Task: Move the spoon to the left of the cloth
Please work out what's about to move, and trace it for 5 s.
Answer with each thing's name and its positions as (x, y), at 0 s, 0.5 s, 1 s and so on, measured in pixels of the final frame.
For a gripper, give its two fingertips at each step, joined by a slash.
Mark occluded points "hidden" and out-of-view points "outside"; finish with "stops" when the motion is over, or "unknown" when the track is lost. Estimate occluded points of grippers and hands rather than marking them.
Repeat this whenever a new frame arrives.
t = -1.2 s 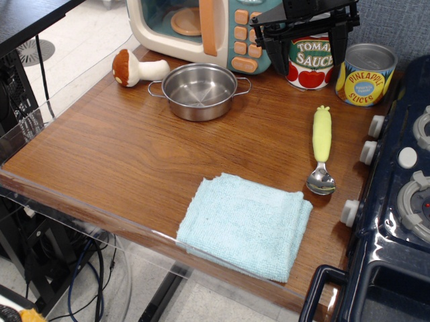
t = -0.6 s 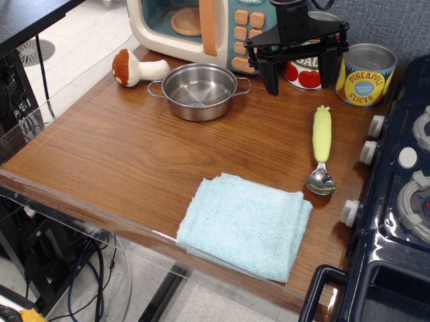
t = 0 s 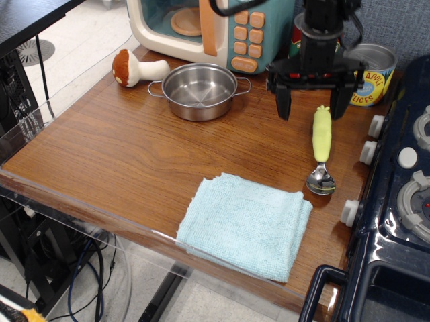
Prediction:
spoon with yellow-green handle: (322, 150) (323, 151) (325, 152) (323, 153) (302, 136) (265, 117) (182, 105) (122, 125) (112, 147) (111, 153) (111, 153)
black robot gripper: (284, 119)/(337, 119) (284, 133)/(332, 135) (286, 140)/(335, 143) (301, 144)/(332, 145) (284, 129)/(312, 128) (246, 111)/(275, 108) (161, 102)/(189, 93) (97, 129)/(120, 116) (86, 150)/(108, 138) (85, 158)/(114, 143) (81, 158)/(117, 141)

